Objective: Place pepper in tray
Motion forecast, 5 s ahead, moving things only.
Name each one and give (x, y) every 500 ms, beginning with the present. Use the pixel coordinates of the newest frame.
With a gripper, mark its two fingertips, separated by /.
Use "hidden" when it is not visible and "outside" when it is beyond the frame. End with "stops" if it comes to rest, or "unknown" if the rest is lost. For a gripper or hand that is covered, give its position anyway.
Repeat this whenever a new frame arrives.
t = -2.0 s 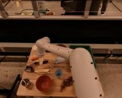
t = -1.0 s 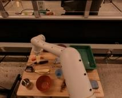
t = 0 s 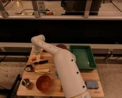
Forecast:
red chili pepper: (37, 58) (37, 58) (37, 57) (36, 57) (36, 56) (36, 56) (37, 57) (37, 57) (37, 58) (36, 58) (33, 56)
robot's right gripper: (37, 61)/(32, 53) (36, 60)/(33, 54) (35, 60)/(31, 53) (35, 60)/(31, 54) (34, 60)/(30, 54) (32, 59)/(28, 53) (33, 60)/(29, 54) (35, 60)/(31, 55) (35, 61)/(31, 57) (33, 61)/(31, 59) (30, 59)/(28, 57)

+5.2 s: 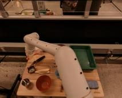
red chili pepper: (32, 55) (36, 53) (45, 47) (56, 45) (65, 46) (70, 47) (74, 48) (77, 49) (80, 51) (82, 53) (83, 54)
robot's right gripper: (29, 58)/(26, 56) (32, 55)/(29, 52) (42, 49)/(39, 46) (53, 47)/(51, 43) (62, 45)/(62, 45) (65, 46)/(65, 45) (69, 46)/(68, 45) (74, 48)/(73, 47) (76, 50)/(76, 49) (77, 51)/(77, 50) (79, 52)/(79, 51)

